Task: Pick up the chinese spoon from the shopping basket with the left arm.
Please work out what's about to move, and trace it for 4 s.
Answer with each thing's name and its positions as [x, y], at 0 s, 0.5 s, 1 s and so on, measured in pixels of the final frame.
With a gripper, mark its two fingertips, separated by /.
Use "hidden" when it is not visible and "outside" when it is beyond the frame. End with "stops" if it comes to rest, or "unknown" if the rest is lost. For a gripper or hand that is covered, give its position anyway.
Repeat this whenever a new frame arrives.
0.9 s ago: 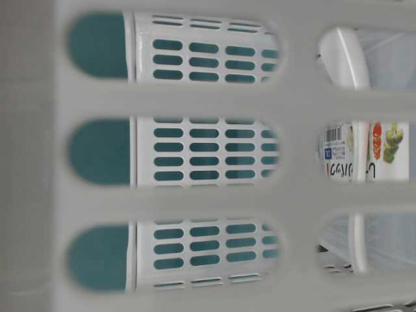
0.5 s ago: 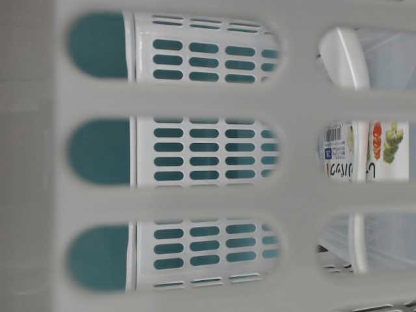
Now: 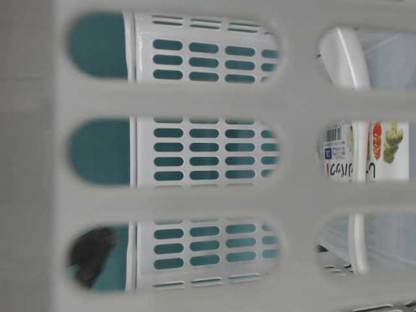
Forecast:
white chinese spoon: [350, 127] [350, 127] [350, 127] [352, 127] [309, 125] hidden hidden hidden hidden
black robot gripper: [112, 218]/[116, 239] [208, 181]/[202, 212] [335, 181]/[290, 228] [406, 166]/[387, 195] [334, 169]/[326, 182] [65, 179]/[62, 190] outside outside outside

